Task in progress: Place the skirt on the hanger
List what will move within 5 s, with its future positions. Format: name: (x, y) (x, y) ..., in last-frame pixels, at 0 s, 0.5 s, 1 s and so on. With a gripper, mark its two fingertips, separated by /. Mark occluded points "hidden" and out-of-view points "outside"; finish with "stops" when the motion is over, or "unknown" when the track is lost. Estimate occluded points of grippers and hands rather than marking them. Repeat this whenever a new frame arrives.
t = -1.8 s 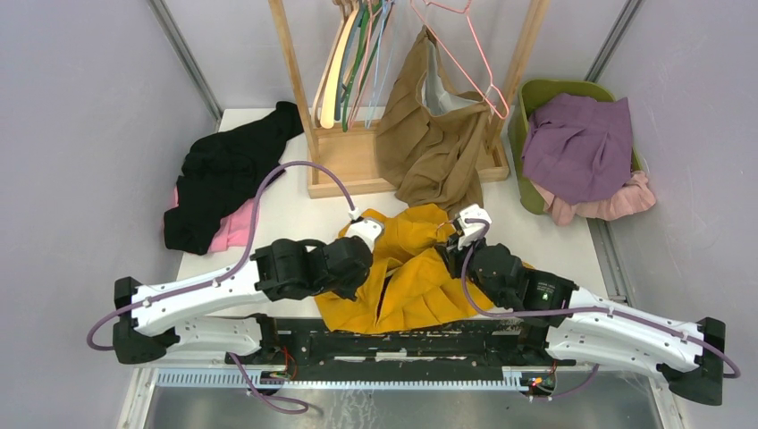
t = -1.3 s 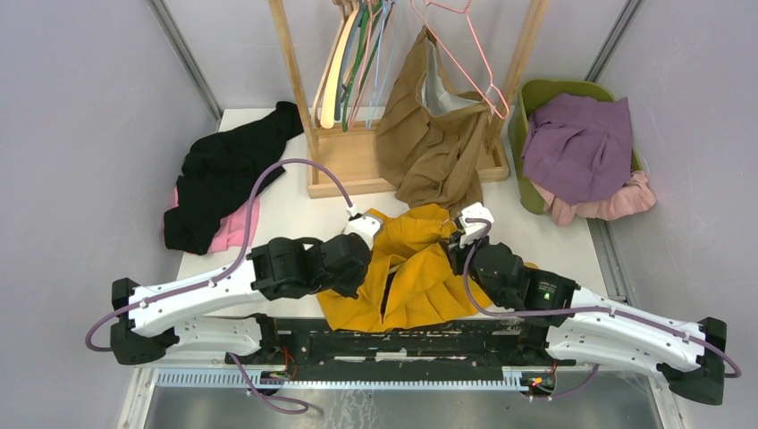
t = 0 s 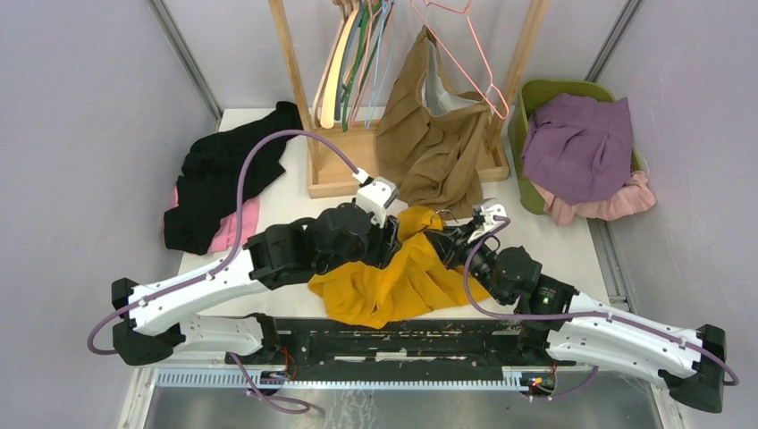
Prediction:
yellow skirt: (397, 273) (387, 270) (382, 269) (384, 270) (389, 268) (392, 264) (392, 271) (399, 272) (402, 270) stops
cream hanger with metal hook: (415, 238) (398, 234) (388, 234) (389, 240) (392, 238) (398, 234) (405, 249) (410, 249) hidden hidden hidden
robot's left gripper: (383, 233)/(401, 244) (359, 201)/(383, 210) (326, 240)/(350, 248) (341, 259)/(341, 259) (341, 241)/(341, 241) (363, 239)/(363, 239) (370, 269)/(370, 269) (381, 269)/(381, 269) (383, 263)/(383, 263) stops
robot's right gripper: (426, 228)/(427, 227) (404, 214)/(405, 213) (409, 217)/(410, 216) (413, 222)/(415, 221) (425, 223)/(426, 222) (423, 217)/(425, 217) (415, 238)/(417, 237) (413, 241)/(419, 239) (436, 249)/(443, 247) (442, 263)/(455, 260) (430, 248)/(444, 245)

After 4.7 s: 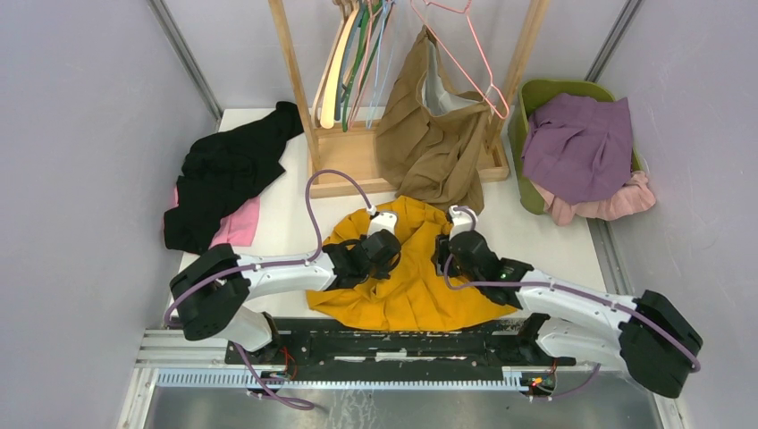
yellow skirt: (407, 270) (409, 270) (409, 270) (417, 271) (423, 273) stops
robot's left gripper: (385, 262)/(385, 262) (385, 263)/(385, 263) (385, 263)/(385, 263) (388, 261)/(388, 261) (407, 243)/(407, 243) (414, 253)/(416, 254) (437, 244)/(443, 245) (431, 242)/(442, 246) (418, 246)/(428, 253) (420, 248)/(430, 256) (426, 255)/(426, 255)
robot's right gripper: (433, 257)/(447, 254) (431, 240)/(445, 237) (431, 243)/(438, 241) (447, 246)/(447, 246) (456, 270)/(456, 270) stops

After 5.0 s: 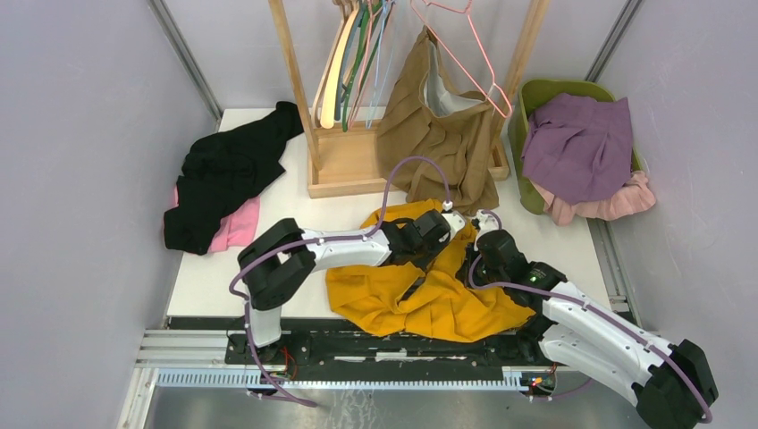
yellow skirt: (426, 275) (421, 273) (422, 273) (423, 274) (423, 274) (423, 275) (423, 275) (419, 274) (410, 266) (398, 258) (390, 255)
cream hanger with metal hook: hidden hidden (422, 249) (423, 249) hidden hidden hidden hidden (406, 226) (398, 219) (388, 214)
robot's left gripper: (426, 256)/(426, 256) (410, 247)/(410, 247) (400, 224)/(400, 224) (414, 237)/(421, 243) (425, 240)/(432, 248) (430, 248)/(434, 254) (430, 253)/(430, 253) (421, 245)/(422, 245) (406, 219)/(406, 220) (391, 208)/(392, 209) (382, 223)/(382, 224)
robot's right gripper: (456, 276)/(456, 276) (457, 270)/(457, 270) (458, 271)/(458, 271) (458, 272)/(458, 272) (458, 273)/(458, 273) (458, 273)/(458, 273) (458, 273)/(458, 273) (459, 272)/(459, 272) (455, 252)/(455, 252) (455, 232)/(464, 231) (468, 197)/(498, 199)

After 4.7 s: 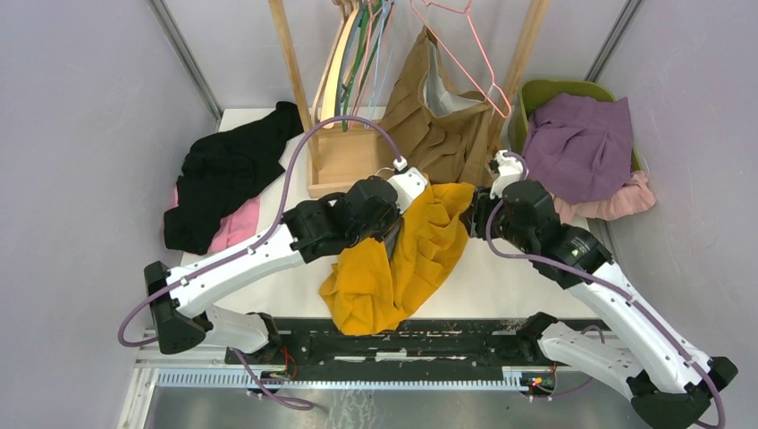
yellow skirt: (392, 255) (388, 256) (384, 257) (380, 257) (375, 257) (374, 256) (379, 254) (385, 252) (382, 243) (375, 241) (361, 258)
cream hanger with metal hook: (391, 213) (386, 215) (381, 217) (376, 218) (371, 217) (370, 216) (368, 211) (366, 205) (363, 190) (365, 185) (374, 202)
robot's left gripper: (387, 212)/(388, 213) (376, 222)/(376, 223) (371, 221)/(372, 221) (371, 221)/(372, 222) (368, 220)/(368, 221) (367, 216)/(368, 217) (364, 214)/(364, 214) (360, 211)/(361, 212) (356, 197)/(356, 198) (354, 176)/(355, 177) (363, 198)/(364, 198)
robot's right gripper: (462, 215)/(474, 213) (476, 195)/(500, 201) (465, 198)/(482, 203) (459, 203)/(472, 207) (453, 215)/(461, 216) (456, 223)/(456, 223) (476, 227)/(476, 227) (492, 231)/(492, 231) (500, 225)/(500, 225) (496, 217)/(505, 220) (493, 179)/(506, 179)

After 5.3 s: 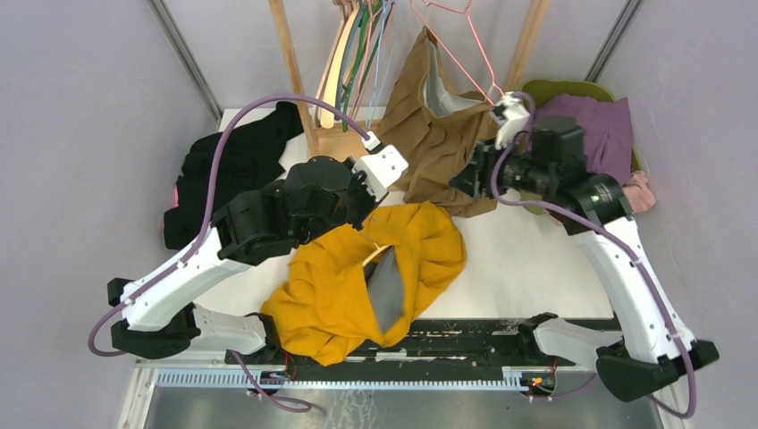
robot's left gripper: (381, 190)/(381, 190) (382, 200)/(382, 200) (312, 204)/(329, 206) (308, 217)/(324, 217) (310, 217)/(324, 217) (322, 217)/(332, 218) (330, 224)/(340, 225) (332, 223)/(341, 224) (341, 221)/(351, 222) (347, 228)/(357, 228) (351, 235)/(356, 234)
robot's right gripper: (451, 180)/(462, 177) (420, 217)/(431, 209) (391, 233)/(402, 223) (375, 244)/(384, 232) (377, 235)/(381, 230) (386, 223)/(386, 223) (378, 228)/(378, 228) (379, 214)/(379, 214) (387, 228)/(387, 228) stops

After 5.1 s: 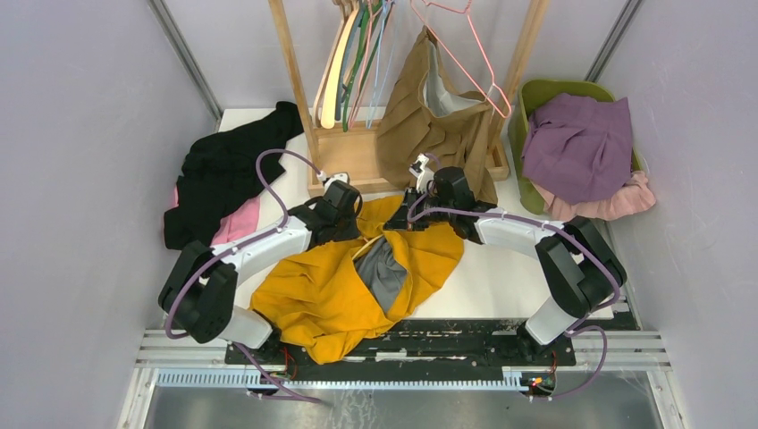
yellow skirt: (355, 275) (355, 275) (355, 275) (354, 273) (353, 267) (354, 257) (354, 239) (364, 234) (367, 256) (375, 269) (381, 267)
cream hanger with metal hook: (370, 243) (370, 243) (370, 243) (367, 239) (365, 224) (363, 202) (363, 179) (370, 180) (397, 227) (417, 254) (428, 267)
bunch of multicoloured hangers: (353, 62) (353, 62) (353, 62) (353, 62) (355, 62) (359, 62) (367, 62) (368, 52) (368, 52) (368, 58) (370, 63)
robot's left gripper: (351, 232)/(356, 232) (348, 228)/(355, 227) (348, 229)/(350, 228) (350, 223)/(350, 223) (346, 211)/(346, 211) (346, 188)/(346, 188) (360, 137)/(360, 137) (368, 140)/(368, 140) (374, 112)/(374, 112) (378, 165)/(378, 165) (395, 223)/(395, 223)
robot's right gripper: (386, 226)/(386, 226) (388, 225)/(388, 225) (388, 223)/(388, 223) (388, 223)/(388, 223) (386, 220)/(386, 220) (379, 194)/(379, 194) (381, 156)/(381, 156) (397, 171)/(397, 171) (418, 197)/(418, 197) (429, 248)/(429, 248) (451, 256)/(460, 255)

